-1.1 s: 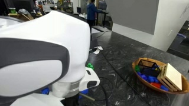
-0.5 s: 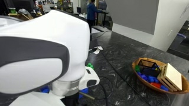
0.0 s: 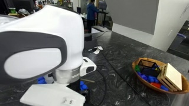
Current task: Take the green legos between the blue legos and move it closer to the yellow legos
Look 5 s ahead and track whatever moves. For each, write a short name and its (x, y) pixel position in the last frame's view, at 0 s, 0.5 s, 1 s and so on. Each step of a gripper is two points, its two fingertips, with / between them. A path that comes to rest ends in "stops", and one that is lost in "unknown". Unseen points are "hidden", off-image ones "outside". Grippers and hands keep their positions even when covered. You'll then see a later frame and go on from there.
green lego brick: hidden hidden hidden hidden hidden hidden hidden (86, 86) (87, 59) (87, 53) (86, 54)
gripper: outside/(61, 104) outside outside outside outside outside outside (93, 83)/(86, 83) (91, 58)/(86, 59) (90, 52)/(86, 53) (88, 54)/(84, 56)

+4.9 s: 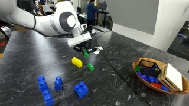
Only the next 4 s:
green lego brick: (86, 54) (86, 55) (85, 58) (83, 60) (82, 60) (81, 61) stops
yellow lego brick: (77, 62) (77, 62) (77, 62) (77, 62) (76, 62) (75, 63) (74, 64) stops
gripper: (88, 53)/(84, 55) (88, 55)/(84, 56) (86, 58)/(83, 60) (85, 60)/(81, 61) (83, 60)/(80, 62) (83, 60)/(80, 62) (84, 59)/(77, 63) (86, 56)/(78, 61) (88, 53)/(78, 57)

